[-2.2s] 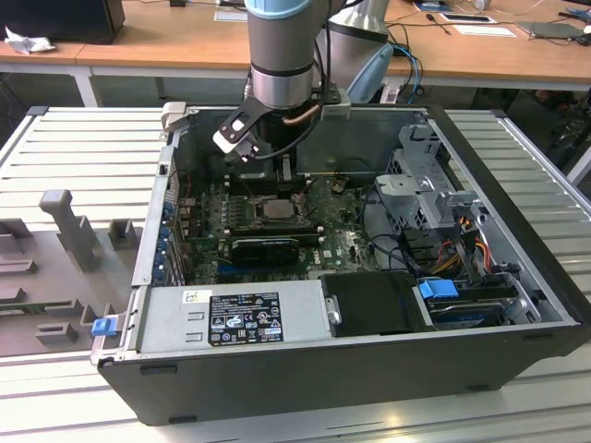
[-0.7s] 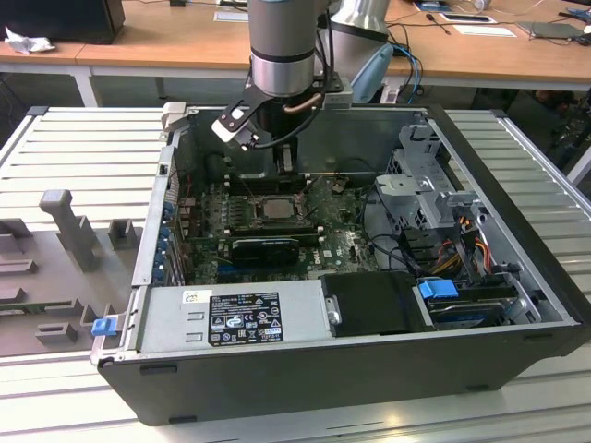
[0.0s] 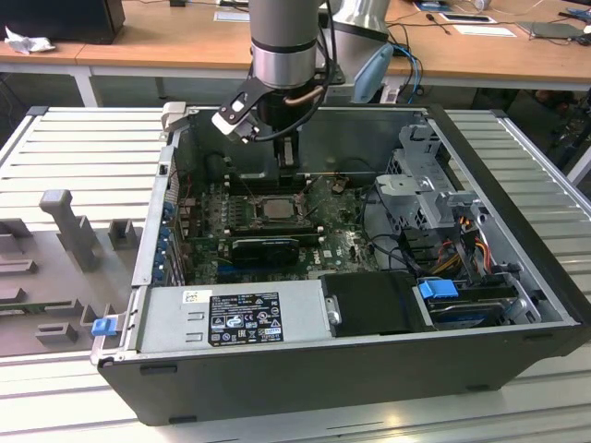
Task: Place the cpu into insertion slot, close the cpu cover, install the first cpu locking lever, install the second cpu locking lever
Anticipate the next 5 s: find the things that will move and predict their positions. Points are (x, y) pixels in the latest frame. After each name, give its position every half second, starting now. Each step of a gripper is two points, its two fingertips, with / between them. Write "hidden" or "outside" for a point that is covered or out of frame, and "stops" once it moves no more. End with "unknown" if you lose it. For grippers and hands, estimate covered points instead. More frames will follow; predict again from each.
gripper: (286, 194)/(286, 193) (286, 190)/(286, 190) (287, 186)/(287, 186) (291, 186)/(291, 186) (294, 186)/(294, 186) (297, 186)/(297, 185) (300, 186)/(300, 185) (307, 185)/(307, 185) (314, 185)/(314, 185) (316, 186)/(316, 185) (323, 187)/(323, 187)

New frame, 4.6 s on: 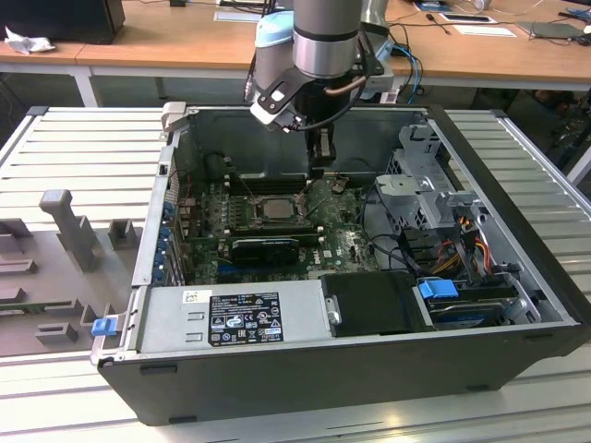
gripper: (316, 186)/(316, 186) (324, 187)/(324, 187) (331, 189)/(331, 189) (340, 192)/(339, 191) (337, 195)/(337, 195) (334, 195)/(334, 195) stops

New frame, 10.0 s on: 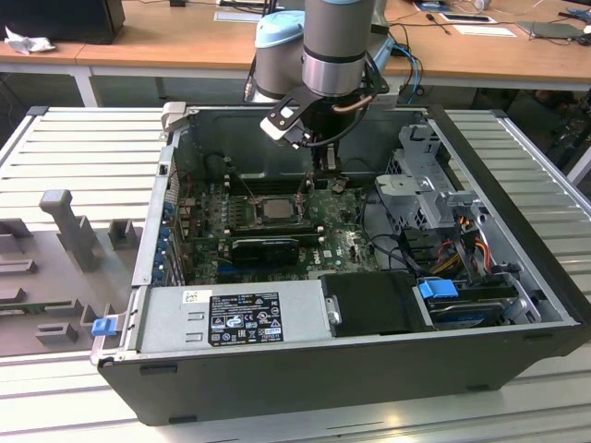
metal CPU cover: (305, 195) (304, 195) (304, 195) (304, 195) (303, 195) (303, 195) (302, 195) (302, 195) (301, 195) (298, 196) (293, 199)

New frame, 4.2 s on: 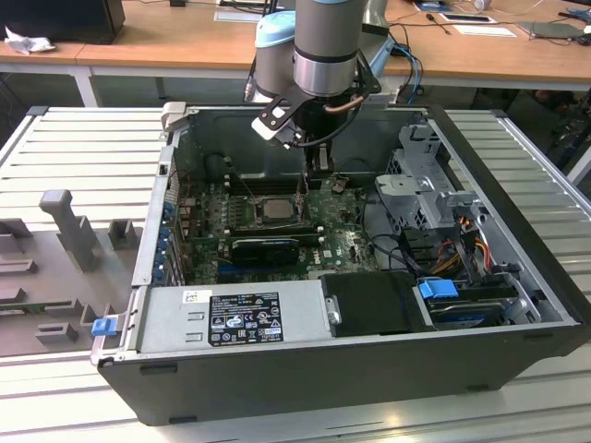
metal CPU cover: (301, 195) (296, 197) (291, 200) (287, 202) (282, 205) stops
gripper: (314, 196)/(314, 196) (314, 196)/(314, 196) (313, 196)/(313, 196) (313, 196)/(313, 196) (310, 196)/(310, 196) (308, 197)/(308, 196) (305, 203)/(305, 202) (293, 206)/(293, 206) (281, 207)/(281, 207) stops

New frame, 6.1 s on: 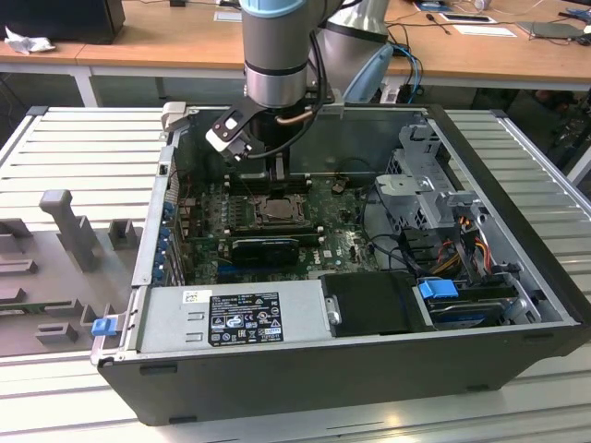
gripper: (277, 205)/(277, 205) (277, 201)/(277, 201) (277, 195)/(277, 194) (278, 187)/(277, 187) (277, 187)/(277, 186) stops

